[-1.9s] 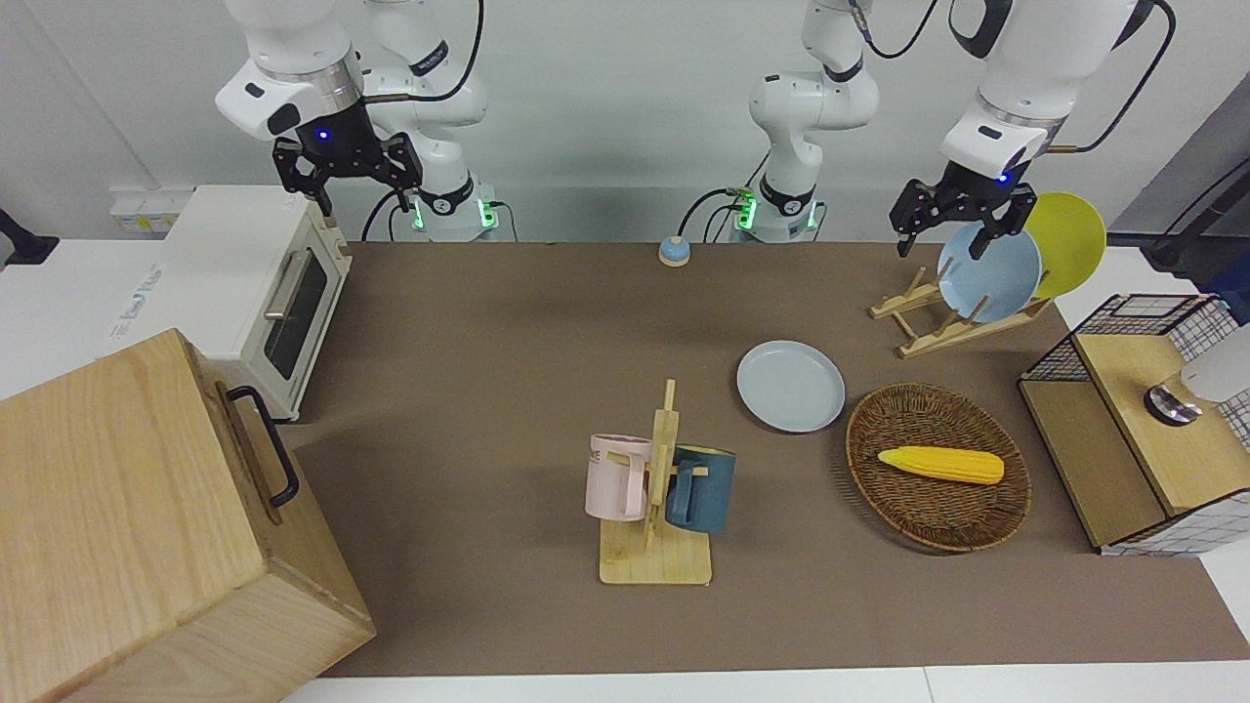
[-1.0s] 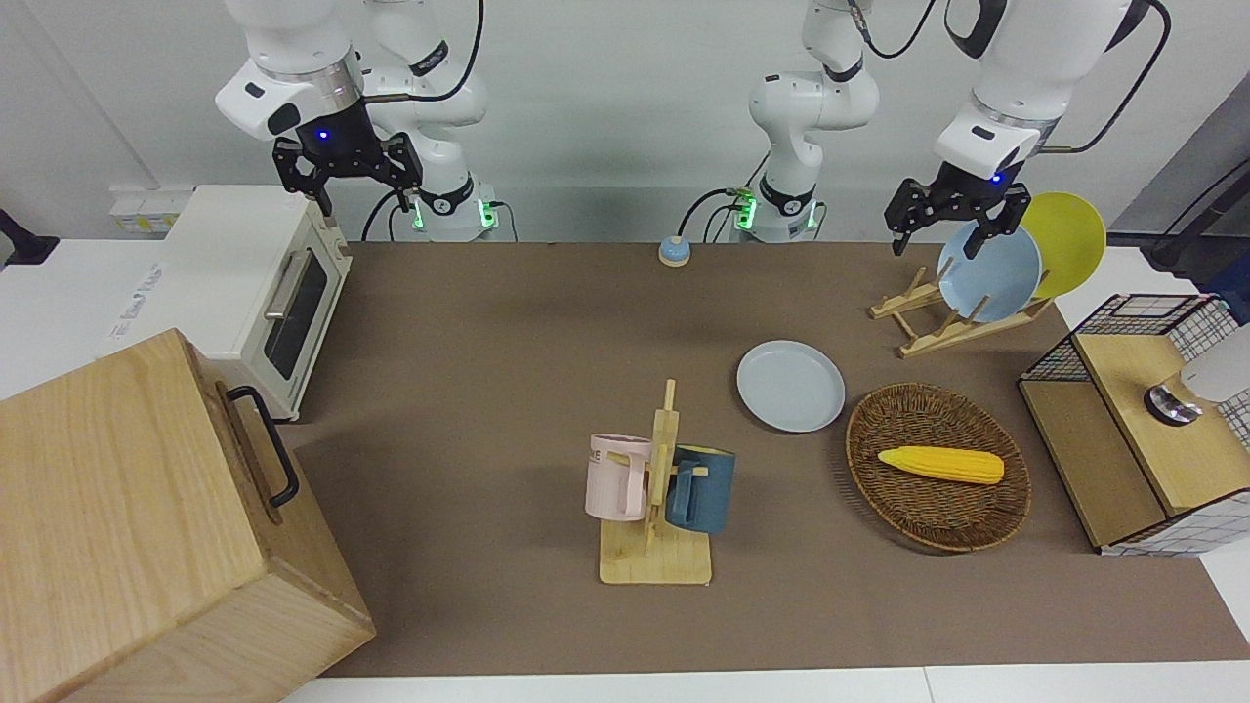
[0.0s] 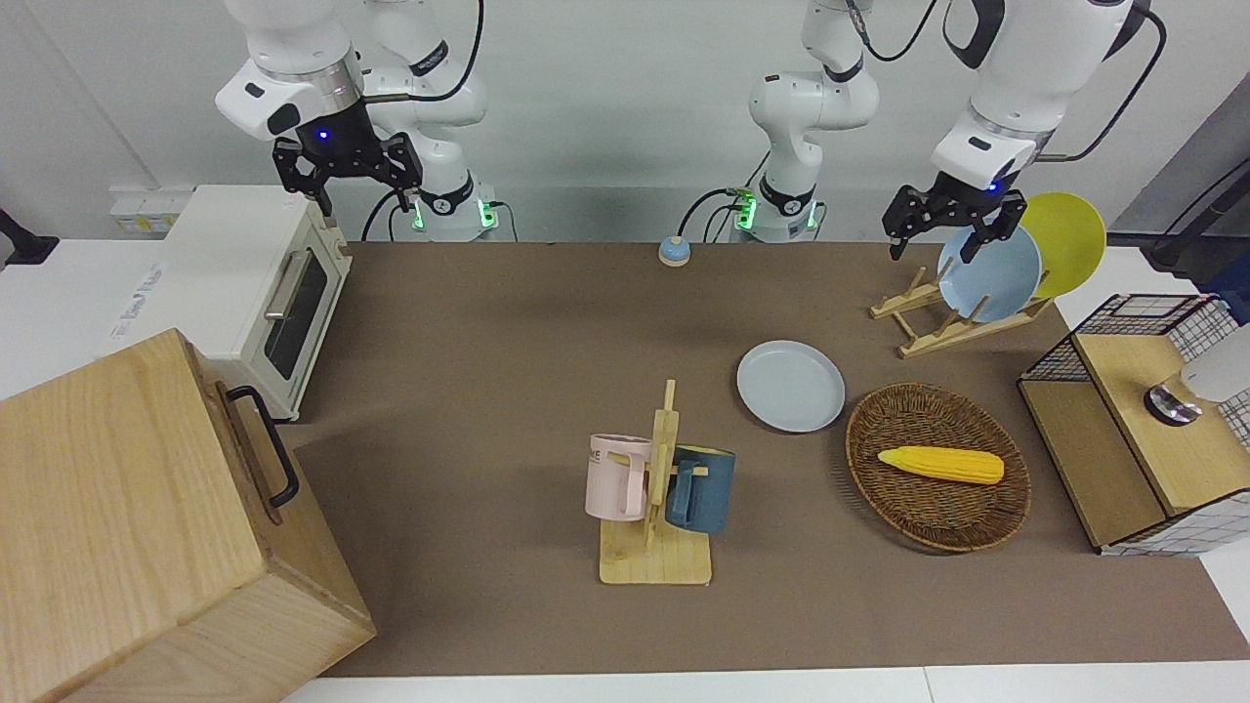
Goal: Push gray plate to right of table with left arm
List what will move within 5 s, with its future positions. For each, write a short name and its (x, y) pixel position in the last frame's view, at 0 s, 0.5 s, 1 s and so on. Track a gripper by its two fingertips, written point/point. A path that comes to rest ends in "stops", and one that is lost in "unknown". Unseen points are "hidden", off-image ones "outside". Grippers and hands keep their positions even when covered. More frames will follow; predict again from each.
gray plate: (791, 385) (791, 385) (791, 385) (791, 385) (791, 385) (791, 385) (791, 385) (788, 385) (775, 383) (762, 381) (736, 379)
right gripper: (895, 260)/(965, 262) (877, 298)/(940, 297) (853, 337)/(910, 334) (830, 365)/(883, 361) (822, 370)/(869, 365) (817, 377)/(846, 372) (821, 379)/(833, 376) (824, 379)/(830, 377) (813, 377)/(819, 377) (801, 377)/(807, 377) (777, 377)/(783, 375)

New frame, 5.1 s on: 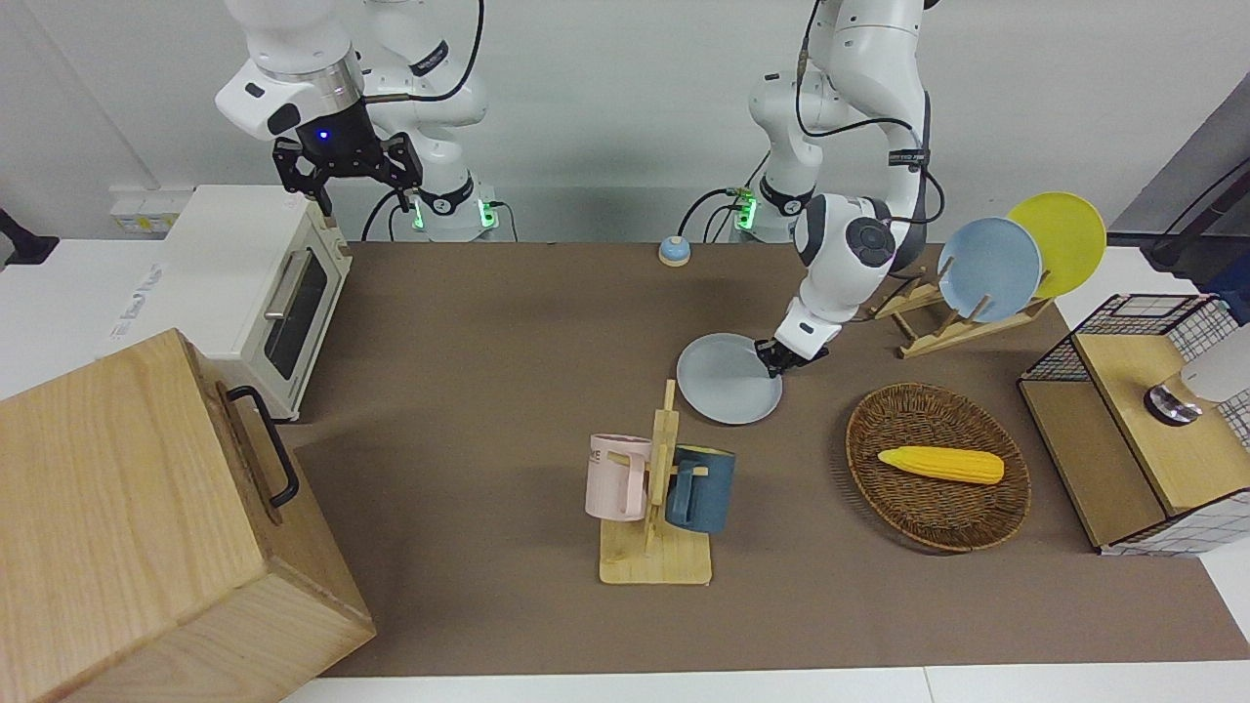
gray plate: (728, 379) (692, 375) (659, 375) (627, 377) (582, 373) (533, 368) (517, 367) stops
right gripper: (770, 377)/(775, 375) (733, 375)/(739, 373) (700, 375)/(706, 373) (670, 375)/(676, 373) (626, 371)/(632, 369) (580, 366)/(585, 364) (553, 364)/(571, 363) (531, 358)/(574, 361) (543, 353)/(590, 357) (591, 355)/(641, 357) (696, 357)/(750, 361)

